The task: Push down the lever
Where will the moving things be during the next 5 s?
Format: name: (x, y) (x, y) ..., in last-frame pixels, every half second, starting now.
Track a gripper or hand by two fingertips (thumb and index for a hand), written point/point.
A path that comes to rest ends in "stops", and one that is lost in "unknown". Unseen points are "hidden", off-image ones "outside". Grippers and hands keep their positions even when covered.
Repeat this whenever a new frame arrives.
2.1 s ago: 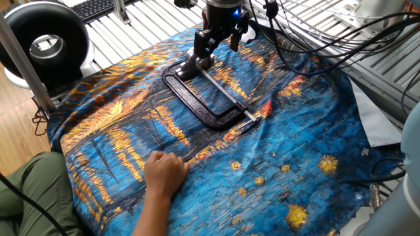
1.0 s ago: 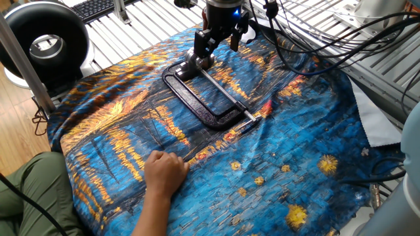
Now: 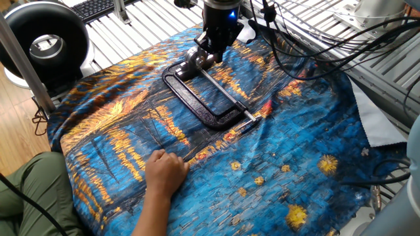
gripper: (217, 61)/(217, 61) (216, 62)/(217, 62) (215, 63)/(216, 63) (216, 64)/(216, 64) (210, 65)/(210, 65) (204, 62)/(205, 62) (195, 59)/(196, 59) (193, 54)/(193, 54) (205, 40)/(205, 40) (224, 23)/(225, 23) (227, 20)/(227, 20)

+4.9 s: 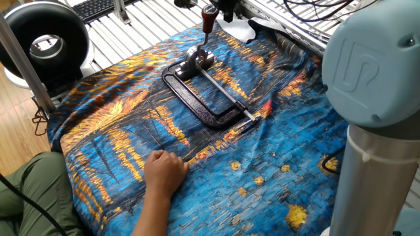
metal lever with red-brown knob: (202, 39) (202, 39) (202, 39) (202, 39) (201, 39) (199, 41) (194, 44) (188, 48) stops
human hand: (148, 159)/(162, 151) (148, 159)/(162, 151) (148, 159)/(162, 151) (148, 159)/(162, 151) (148, 159)/(162, 151) (148, 159)/(162, 151) (148, 158)/(162, 150) (148, 156)/(161, 148) (190, 130)/(205, 120) (200, 122)/(216, 112) (199, 121)/(215, 111)
gripper: (227, 21)/(227, 21) (225, 20)/(226, 20) (227, 17)/(228, 17) (223, 13)/(223, 13) (216, 14)/(216, 14) (210, 15)/(210, 15) (198, 18)/(199, 18) (186, 24)/(186, 24) (173, 29)/(174, 29) (173, 31)/(173, 31) (179, 25)/(180, 25)

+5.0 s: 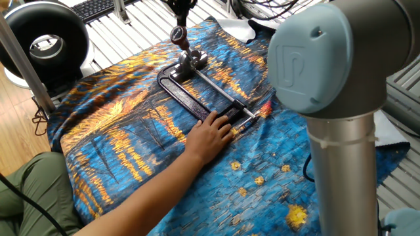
metal lever with red-brown knob: (186, 50) (185, 51) (183, 54) (181, 58) (181, 59) (181, 59) (181, 60) (180, 63) (179, 66) (178, 70) (177, 73)
gripper: (180, 26)/(180, 26) (180, 32)/(180, 32) (177, 39)/(177, 39) (168, 47)/(169, 47) (169, 53)/(169, 53) (172, 46)/(173, 46) (170, 52)/(170, 52) (170, 56)/(170, 56) (167, 60)/(167, 60) (165, 68)/(165, 68) (165, 72)/(165, 72)

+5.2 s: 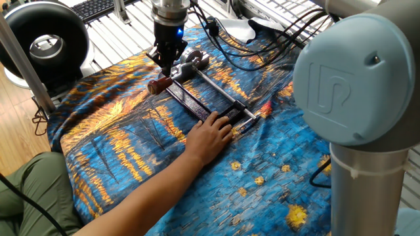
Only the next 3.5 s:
gripper: (166, 74)/(166, 74) (167, 78)/(167, 77) (167, 82)/(167, 82) (166, 84)/(166, 84) (168, 79)/(169, 78) (181, 53)/(182, 53) (203, 24)/(203, 24) (209, 11)/(210, 11)

